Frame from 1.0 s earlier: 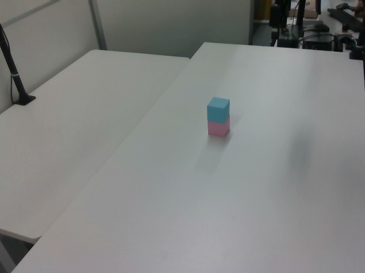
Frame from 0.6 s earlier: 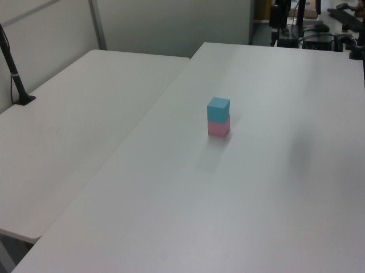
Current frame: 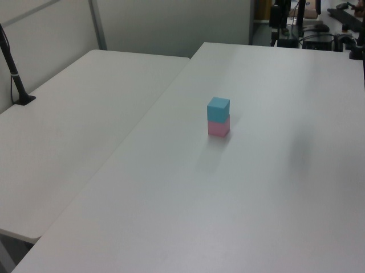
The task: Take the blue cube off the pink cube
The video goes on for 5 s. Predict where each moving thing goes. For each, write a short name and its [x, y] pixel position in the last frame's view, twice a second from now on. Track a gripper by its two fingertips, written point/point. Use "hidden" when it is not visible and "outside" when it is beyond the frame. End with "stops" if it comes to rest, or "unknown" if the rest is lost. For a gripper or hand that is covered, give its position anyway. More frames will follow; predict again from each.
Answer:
blue cube: [218, 110] [218, 110] [218, 110] [218, 110] [218, 110] [218, 110] [218, 110] [218, 110] [214, 110] [211, 128] [215, 153]
gripper: [283, 28]/[276, 39] [283, 28]/[276, 39] [276, 39]/[273, 50] [253, 61]/[243, 70] [237, 86]/[225, 98] [234, 97]/[222, 110] [233, 101]/[220, 114] [227, 108]/[218, 117] [224, 106]/[215, 115] [219, 122]/[210, 132] [225, 149]/[217, 160]

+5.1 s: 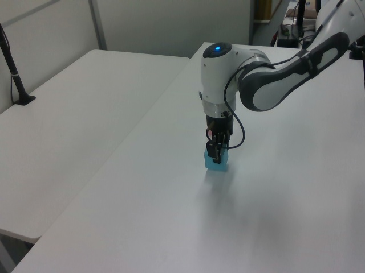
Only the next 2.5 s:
gripper: [225, 151]/[218, 163] [227, 148]/[216, 166] [232, 118]/[218, 135] [266, 50]/[257, 64] [283, 30]/[274, 38] [283, 31]/[274, 38]

